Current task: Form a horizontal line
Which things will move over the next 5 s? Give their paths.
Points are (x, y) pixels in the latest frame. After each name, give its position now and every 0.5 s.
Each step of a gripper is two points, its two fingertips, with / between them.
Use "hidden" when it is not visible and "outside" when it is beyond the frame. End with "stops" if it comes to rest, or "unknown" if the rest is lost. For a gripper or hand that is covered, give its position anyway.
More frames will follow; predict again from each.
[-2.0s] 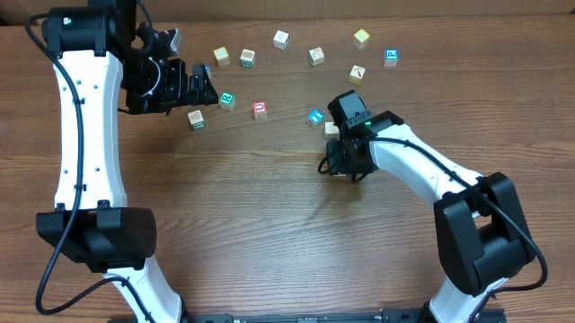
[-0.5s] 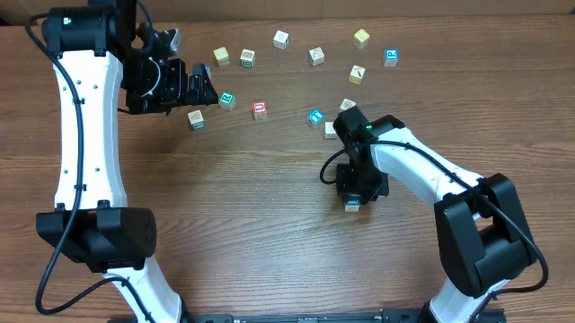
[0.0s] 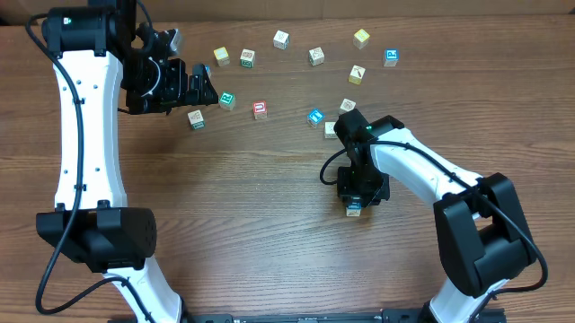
robot's right gripper: (349, 204)/(361, 205) (350, 207)/(362, 208) (351, 206)/(362, 206) (351, 205)/(364, 205) (352, 207)/(366, 207) (350, 207)/(368, 207) (340, 151)/(359, 151) outside (399, 2)/(439, 10) (359, 66)/(396, 72) (352, 68)/(390, 74)

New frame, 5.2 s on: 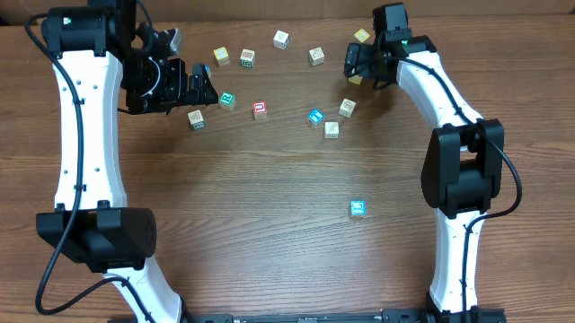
yellow-topped letter block: (357, 75) (357, 75) hidden hidden hidden hidden hidden hidden hidden (385, 129) (386, 156)
robot's right gripper: (350, 61)/(387, 68) (352, 68)/(373, 73) (344, 77)/(361, 80) (344, 75)/(362, 79) (349, 77)/(360, 79) (355, 84)/(367, 85) (353, 83)/(370, 84) (357, 86)/(368, 87) (364, 79)/(374, 80) (380, 116)/(390, 117) (381, 169)/(392, 170)

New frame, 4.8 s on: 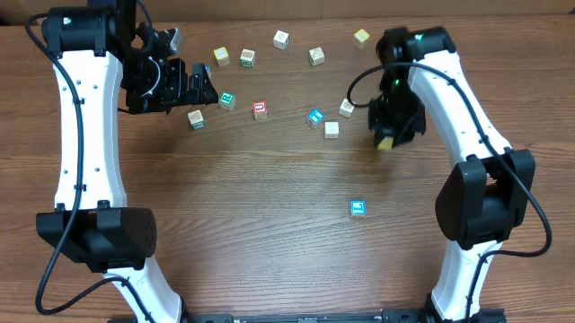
yellow-topped letter block: (385, 143) (387, 181) (387, 201) stops
robot's right gripper: (380, 147)/(390, 148) (383, 204)/(393, 204) (380, 205)/(396, 206) (374, 200)/(397, 201) (370, 185)/(394, 186) (364, 164)/(395, 166) (398, 141)/(399, 141) (394, 169)/(394, 169) (391, 186)/(391, 186) (383, 190)/(383, 190) (382, 178)/(382, 178)

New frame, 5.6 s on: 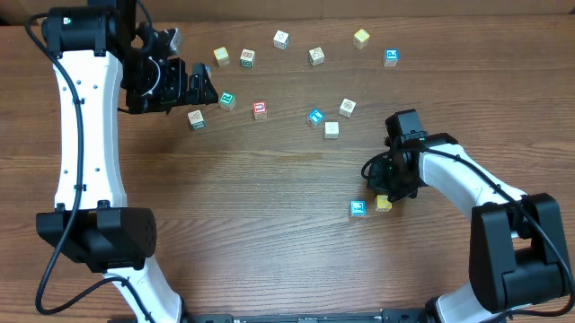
yellow-topped letter block: (383, 204) (383, 204) (383, 204) (384, 205) (384, 205) (383, 206) (381, 206) (378, 206) (376, 206) stops
robot's right gripper: (377, 188)/(377, 188) (375, 190)/(375, 190) (375, 185)/(375, 185) (392, 176)/(392, 176) (403, 194)/(405, 194) (395, 198)/(396, 198) (392, 199)/(394, 200) (392, 202)/(393, 202) (389, 204)/(390, 205) (385, 204)/(386, 204) (383, 204)/(384, 205)

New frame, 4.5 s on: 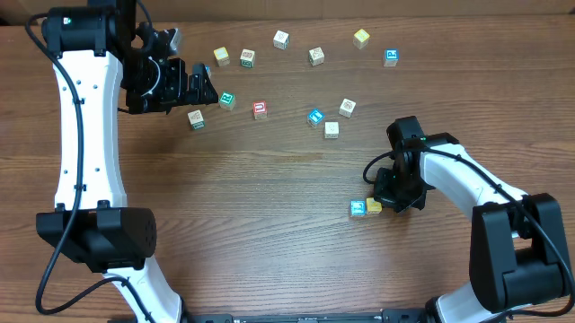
robot's right gripper: (385, 204)/(386, 204) (383, 204)/(384, 205) (386, 203)/(388, 204) (395, 222)/(395, 222) (383, 217)/(383, 217) (364, 238)/(364, 238) (363, 229)/(363, 229) (366, 222)/(366, 222) (367, 223)/(367, 223) (365, 220)/(365, 220) (364, 218)/(364, 218)

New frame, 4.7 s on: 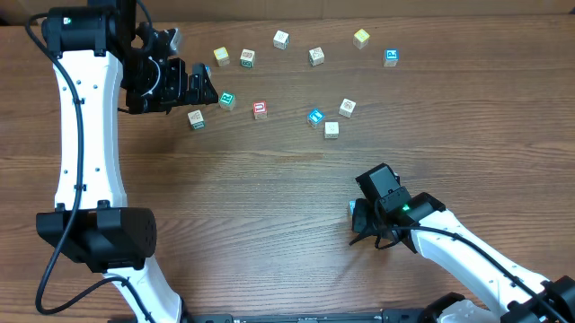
robot's right gripper: (365, 220)/(365, 220) (364, 218)/(364, 218) (351, 188)/(351, 188) (338, 185)/(338, 185) (332, 195)/(332, 195) (331, 202)/(331, 202) (341, 205)/(341, 205) (344, 202)/(344, 202) (344, 202)/(344, 202) (345, 200)/(345, 200) (330, 176)/(332, 175)

